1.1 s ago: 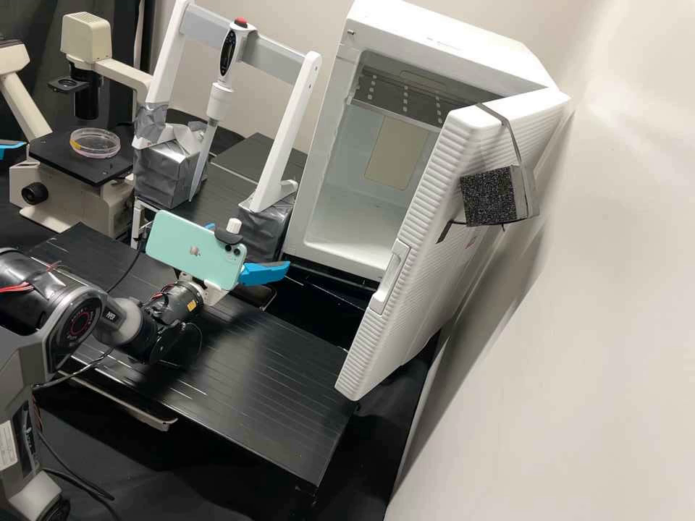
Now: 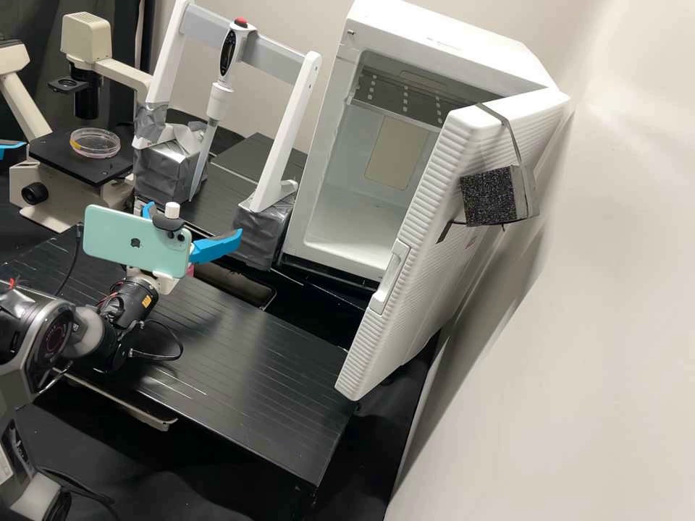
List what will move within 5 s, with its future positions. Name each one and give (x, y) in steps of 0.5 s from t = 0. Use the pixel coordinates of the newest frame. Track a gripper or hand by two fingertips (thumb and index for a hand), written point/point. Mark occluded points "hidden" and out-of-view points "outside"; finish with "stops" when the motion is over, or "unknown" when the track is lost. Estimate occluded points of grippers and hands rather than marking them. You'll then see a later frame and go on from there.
robot's right gripper: (242, 234)/(155, 206) (234, 232)/(146, 205) (233, 234)/(145, 208) (234, 242)/(146, 216) (249, 244)/(163, 211) (261, 253)/(177, 213) (317, 272)/(241, 223) (343, 277)/(271, 220) (373, 282)/(306, 225) (399, 246)/(331, 196) (406, 253)/(343, 207)

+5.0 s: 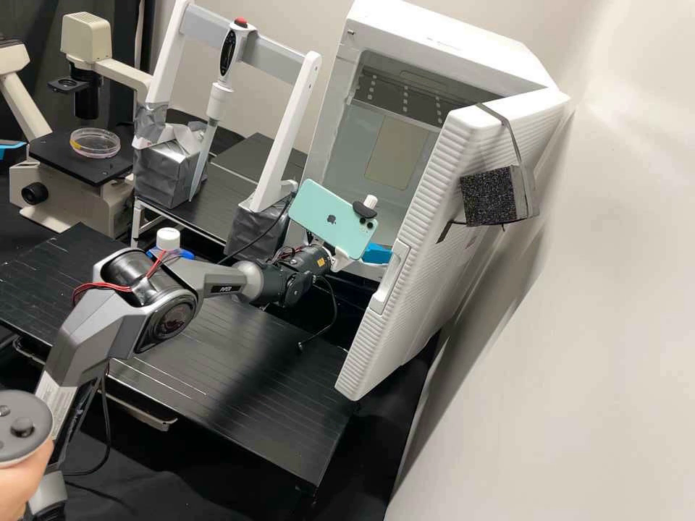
human hand: (0, 426)/(48, 444) (7, 431)/(59, 467) (5, 438)/(60, 478) (1, 442)/(54, 482) outside outside outside outside outside outside outside
robot's right gripper: (406, 253)/(343, 207) (385, 240)/(347, 217) (393, 248)/(356, 224) (392, 255)/(356, 230) (390, 263)/(353, 234) (340, 278)/(300, 248) (224, 234)/(173, 221) (167, 167)/(110, 164) (142, 149)/(87, 153) (123, 141)/(70, 149) (142, 147)/(55, 159)

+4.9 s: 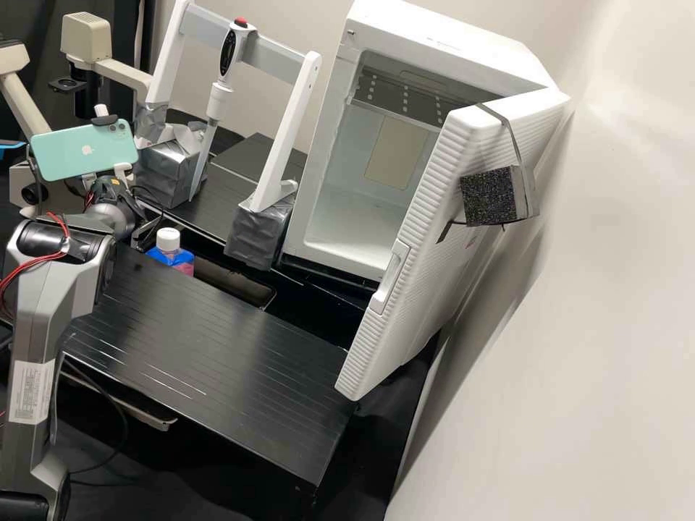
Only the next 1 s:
robot's right gripper: (123, 147)/(73, 154) (138, 147)/(51, 159) (130, 131)/(40, 150)

